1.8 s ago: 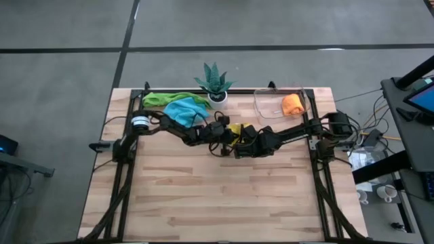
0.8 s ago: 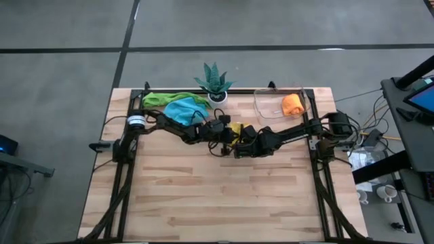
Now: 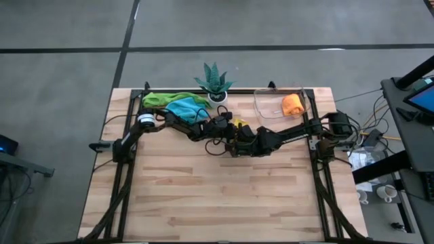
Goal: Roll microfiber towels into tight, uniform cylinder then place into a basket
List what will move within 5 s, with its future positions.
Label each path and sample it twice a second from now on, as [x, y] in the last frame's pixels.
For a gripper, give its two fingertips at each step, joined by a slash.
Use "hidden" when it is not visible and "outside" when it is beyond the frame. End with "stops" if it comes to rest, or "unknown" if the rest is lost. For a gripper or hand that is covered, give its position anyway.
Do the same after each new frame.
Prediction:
yellow microfiber towel: [238, 131] [238, 131] [239, 129] [240, 129] [241, 129] [242, 129] [244, 130] [245, 131] [242, 136] [237, 142] [233, 148]
robot's left gripper: [242, 131]/[242, 131] [242, 131]/[242, 131] [241, 130]/[241, 130] [241, 130]/[241, 130] [241, 130]/[241, 130] [241, 130]/[241, 130] [240, 131]/[240, 131] [240, 132]/[240, 132] [236, 141]/[236, 141] [226, 148]/[226, 148] [228, 151]/[228, 151]
robot's right gripper: [241, 137]/[241, 137] [239, 136]/[239, 136] [241, 131]/[244, 129] [241, 131]/[244, 129] [240, 130]/[246, 126] [257, 132]/[263, 128] [263, 136]/[268, 134] [251, 141]/[255, 139] [257, 144]/[262, 140] [260, 148]/[264, 144] [253, 157]/[255, 153]

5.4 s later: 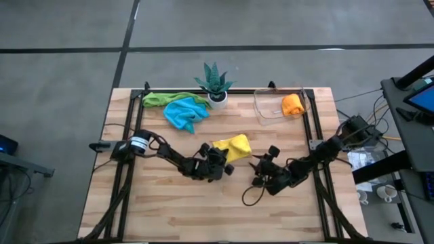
robot's left gripper: [228, 149]/[228, 149] [228, 148]/[228, 148] [229, 148]/[229, 148] [229, 148]/[229, 148] [229, 149]/[229, 149] [230, 151]/[230, 151] [231, 152]/[231, 152] [232, 152]/[232, 152] [225, 142]/[225, 142] [240, 135]/[240, 135] [241, 137]/[241, 137]
robot's right gripper: [249, 162]/[252, 156] [245, 160]/[252, 150] [242, 153]/[250, 144] [242, 150]/[249, 143] [246, 146]/[246, 146] [247, 142]/[247, 142] [249, 140]/[249, 140] [247, 142]/[247, 142] [246, 145]/[250, 141] stops

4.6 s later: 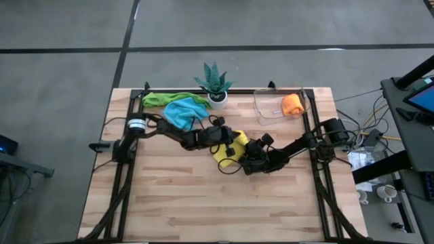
robot's left gripper: [241, 134]/[241, 134] [239, 137]/[239, 137] [238, 137]/[238, 137] [238, 136]/[238, 136] [238, 136]/[238, 136] [239, 134]/[239, 134] [240, 144]/[240, 144] [234, 135]/[234, 135] [235, 136]/[235, 136] [239, 138]/[239, 138] [234, 129]/[234, 129]
robot's right gripper: [245, 146]/[250, 141] [245, 146]/[249, 141] [254, 150]/[258, 144] [249, 136]/[249, 136] [241, 144]/[241, 144] [241, 145]/[241, 145] stops

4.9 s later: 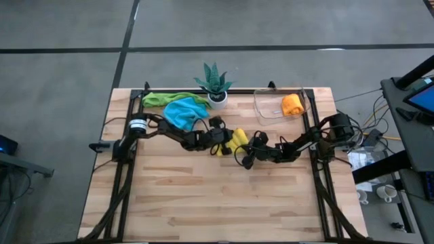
robot's left gripper: [234, 131]/[234, 131] [238, 137]/[238, 137] [238, 139]/[238, 139] [236, 139]/[236, 139] [236, 139]/[236, 139] [236, 139]/[236, 139] [236, 139]/[236, 139] [236, 139]/[236, 139] [236, 140]/[236, 140] [235, 137]/[235, 137] [226, 134]/[226, 134]
robot's right gripper: [242, 148]/[242, 148] [242, 148]/[242, 148] [242, 148]/[242, 148] [252, 151]/[256, 148] [245, 151]/[251, 150] [241, 151]/[249, 149] [245, 143]/[254, 139] [239, 141]/[247, 139] [240, 142]/[246, 140] [243, 141]/[243, 141] [255, 137]/[255, 137]

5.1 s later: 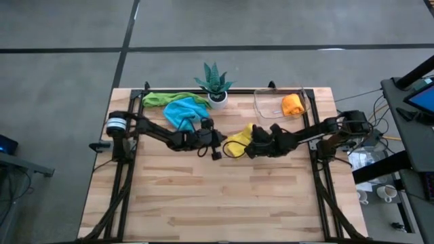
yellow microfiber towel: [241, 140] [239, 142] [238, 145] [234, 147] stops
robot's left gripper: [227, 136]/[227, 136] [232, 140]/[232, 140] [231, 140]/[231, 140] [227, 128]/[227, 128] [234, 128]/[234, 128] [240, 134]/[240, 134] [239, 129]/[239, 129] [245, 129]/[245, 129] [247, 126]/[247, 126] [242, 134]/[242, 134] [242, 137]/[242, 137]
robot's right gripper: [256, 136]/[256, 136] [254, 138]/[254, 138] [250, 143]/[250, 143] [246, 147]/[246, 147] [244, 150]/[244, 149] [243, 151]/[243, 150] stops

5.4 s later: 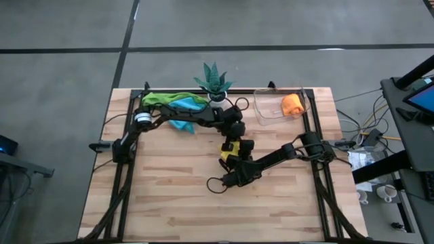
robot's left gripper: [241, 141]/[241, 141] [238, 143]/[238, 143] [238, 143]/[238, 143] [239, 142]/[239, 142] [239, 142]/[239, 142] [241, 142]/[241, 142] [239, 137]/[239, 137] [238, 145]/[238, 145] [234, 148]/[234, 148] stops
robot's right gripper: [242, 153]/[242, 152] [242, 152]/[242, 152] [239, 158]/[241, 150] [252, 149]/[254, 146] [252, 143]/[252, 143] [244, 150]/[244, 150] [242, 154]/[242, 154] [242, 154]/[242, 154] [242, 154]/[242, 154] [253, 151]/[255, 149] [245, 155]/[251, 153]

